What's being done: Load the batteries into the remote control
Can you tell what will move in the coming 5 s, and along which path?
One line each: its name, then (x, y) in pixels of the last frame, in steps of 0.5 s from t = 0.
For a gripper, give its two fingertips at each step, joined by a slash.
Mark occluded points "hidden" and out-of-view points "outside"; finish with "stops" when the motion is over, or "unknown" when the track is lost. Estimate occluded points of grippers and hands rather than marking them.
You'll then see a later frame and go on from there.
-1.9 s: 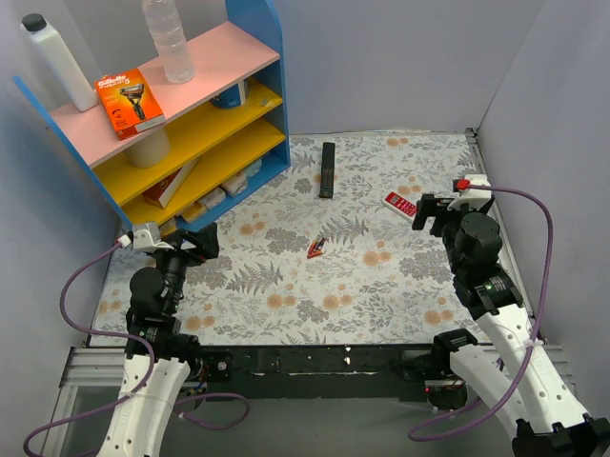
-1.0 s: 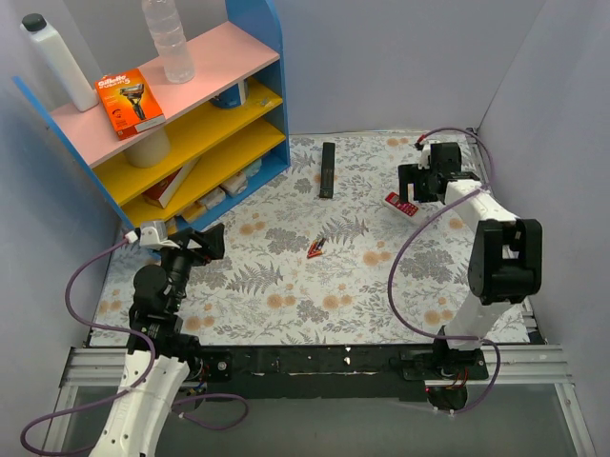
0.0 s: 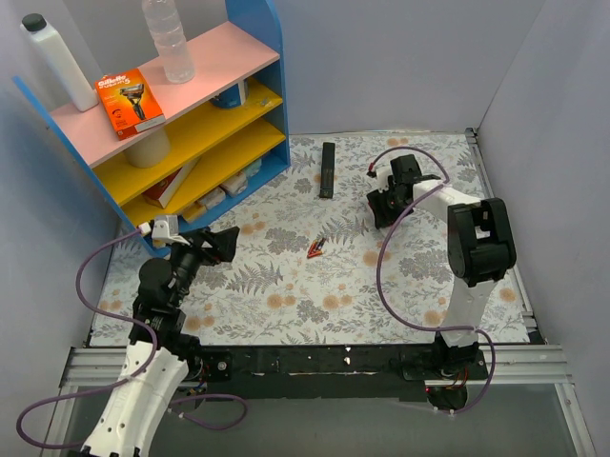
red and white remote control: hidden (341, 225) (316, 235) (308, 234) (304, 235) (302, 235) (297, 232) (293, 229) (290, 224) (286, 220) (281, 225)
robot's left gripper: (209, 227)/(237, 226) (249, 231)/(271, 233) (280, 220)/(295, 225) (296, 215)/(304, 221) (303, 217)/(306, 220) (299, 214)/(302, 213) (284, 214)/(293, 204) (281, 219)/(290, 208) (271, 216)/(287, 201) (261, 215)/(274, 216) (285, 214)/(287, 218)
robot's right gripper: (377, 226)/(391, 219) (338, 235)/(350, 230) (316, 245)/(320, 238) (308, 244)/(309, 235) (305, 246)/(305, 238) (304, 248)/(305, 237) (302, 241)/(314, 224) (296, 246)/(304, 236) (297, 239)/(299, 236) (301, 232)/(302, 230) (298, 238)/(298, 236)

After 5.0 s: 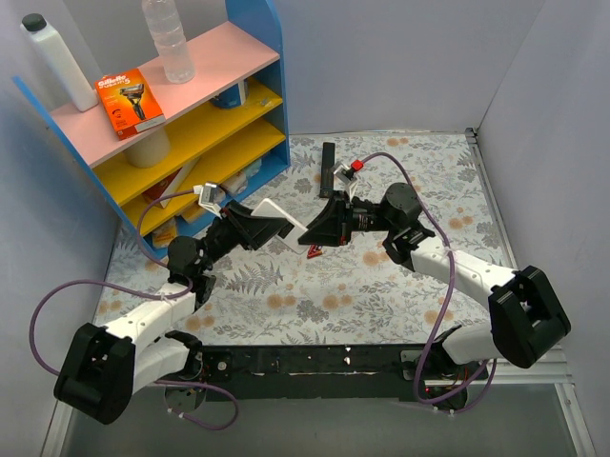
red and white remote control: (281, 226) (282, 225) (279, 223) (277, 223) (278, 225) (285, 226) (288, 227) (274, 236) (256, 242) (250, 247) (250, 248)
white battery cover: (298, 242) (299, 241) (297, 238) (295, 236) (296, 237) (305, 239) (318, 246) (328, 268) (328, 268) (328, 268) hidden
robot's left gripper: (285, 214)/(287, 218) (285, 215)/(286, 217) (278, 214)/(279, 215) (276, 214)/(277, 213) (276, 217)/(277, 215) (282, 218)/(283, 216) (284, 215)/(286, 213) (270, 229)/(272, 227) (252, 236)/(255, 234) (246, 241)/(249, 239) (246, 242)/(250, 240)
robot's right gripper: (298, 237)/(298, 236) (299, 238)/(298, 233) (297, 229)/(303, 225) (291, 227)/(296, 226) (294, 229)/(299, 229) (306, 232)/(311, 233) (324, 236)/(326, 236) (354, 242)/(354, 242) (325, 266)/(334, 263) (320, 267)/(328, 264) (355, 267)/(362, 265)

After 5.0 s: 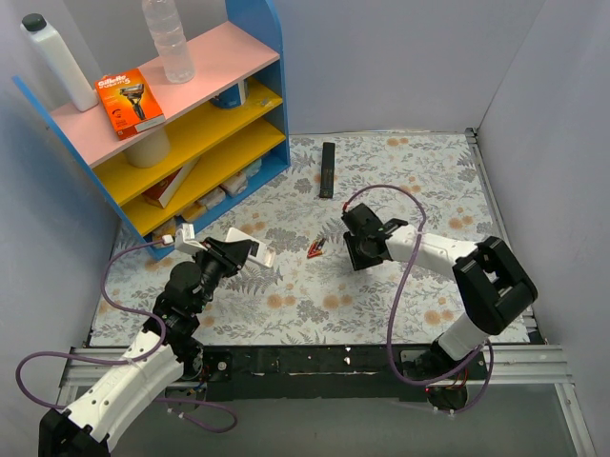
red and white remote control: (250, 248) (250, 248) (244, 258) (244, 259) (244, 259) (244, 259) (244, 259) (245, 258) (247, 257) (254, 252) (267, 245)
red and orange battery: (315, 255) (315, 255) (315, 255) (315, 255) hidden hidden hidden hidden (325, 276) (324, 268) (321, 253)
robot's left gripper: (246, 242)/(250, 240) (246, 242)/(249, 241) (240, 251)/(243, 249) (239, 253)/(242, 251) (239, 254)/(243, 251) (239, 254)/(243, 251) (239, 253)/(242, 251) (239, 253)/(242, 251) (240, 252)/(243, 250) (255, 248)/(258, 248) (269, 241)/(272, 240)
robot's right gripper: (356, 266)/(364, 264) (324, 231)/(344, 211) (310, 240)/(318, 223) (310, 255)/(312, 247) (310, 258)/(311, 253) (307, 258)/(308, 254) (311, 264)/(311, 260) (313, 267)/(315, 262) (320, 276)/(320, 275) (313, 257)/(314, 256) (322, 238)/(323, 238)

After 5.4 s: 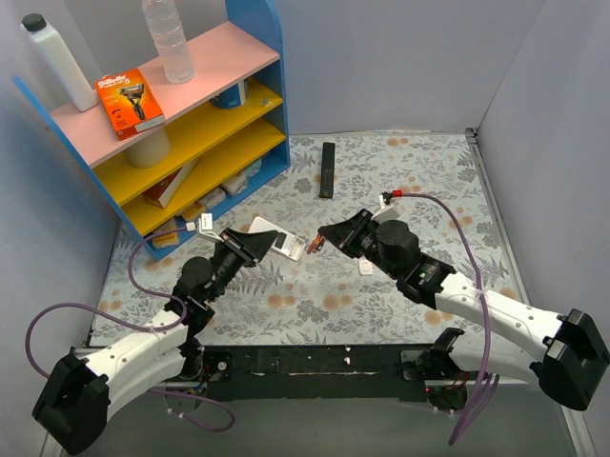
red and white remote control: (277, 238) (278, 235) (279, 232) (279, 231) (277, 229) (278, 229) (279, 240) (288, 264) (295, 268) (299, 271) (299, 271)
red and orange battery: (318, 240) (309, 238) (300, 235) (299, 238) (297, 236) (298, 235) (304, 236) (334, 254) (345, 260) (352, 265) (350, 269)
robot's left gripper: (274, 231)/(276, 230) (276, 227)/(278, 226) (277, 225)/(279, 224) (277, 224)/(280, 223) (277, 223)/(279, 221) (277, 222)/(279, 220) (276, 232)/(278, 230) (285, 262)/(288, 259) (292, 270)/(302, 260) (286, 285)/(309, 269) (260, 266)/(287, 252)
robot's right gripper: (321, 229)/(322, 229) (308, 230)/(309, 230) (304, 226)/(305, 227) (303, 229)/(304, 230) (300, 228)/(301, 229) (300, 227)/(300, 227) (304, 225)/(305, 225) (337, 247)/(338, 247) (351, 255)/(352, 255) (353, 256)/(354, 256) (350, 261)/(351, 261)

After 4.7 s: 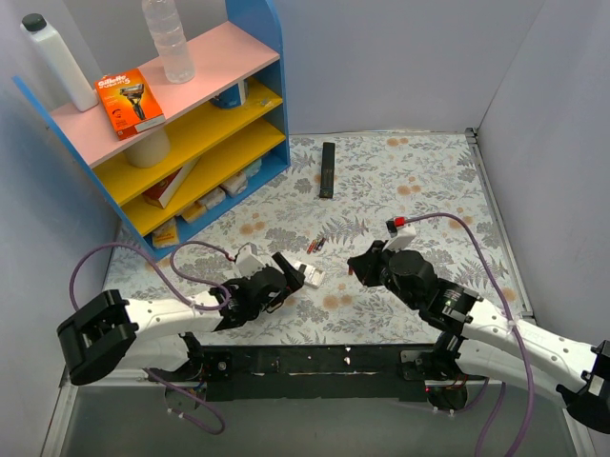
red and white remote control: (299, 271) (299, 271) (301, 272) (304, 273) (307, 274) (310, 273) stops
red and orange battery: (351, 268) (350, 269) (350, 269) hidden hidden hidden hidden hidden hidden hidden (330, 269)
robot's left gripper: (277, 290)/(302, 274) (267, 254)/(295, 244) (278, 265)/(305, 258) (280, 277)/(306, 270) (273, 276)/(300, 273) (284, 281)/(298, 279) (286, 283)/(297, 281) (287, 283)/(298, 281) (288, 283)/(298, 281) (282, 282)/(300, 279) (283, 268)/(296, 265)
robot's right gripper: (351, 259)/(352, 259) (350, 261)/(351, 261) (348, 261)/(350, 261) (338, 262)/(339, 261) (324, 255)/(325, 255) (319, 254)/(320, 254) (325, 263)/(326, 263) (325, 256)/(326, 255) (325, 263)/(327, 262) stops

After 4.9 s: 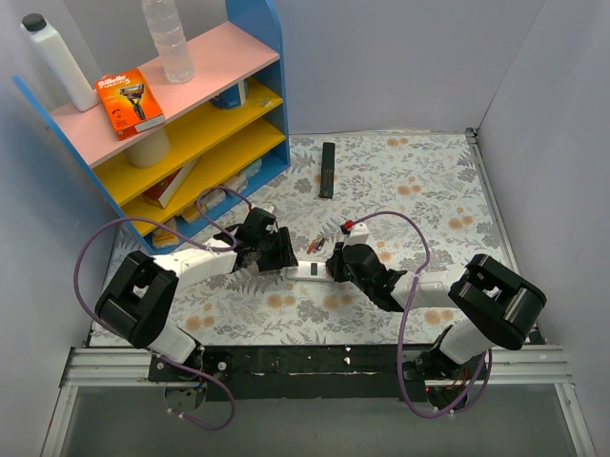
robot's left gripper: (282, 266)/(296, 263) (289, 273)/(296, 272) stops

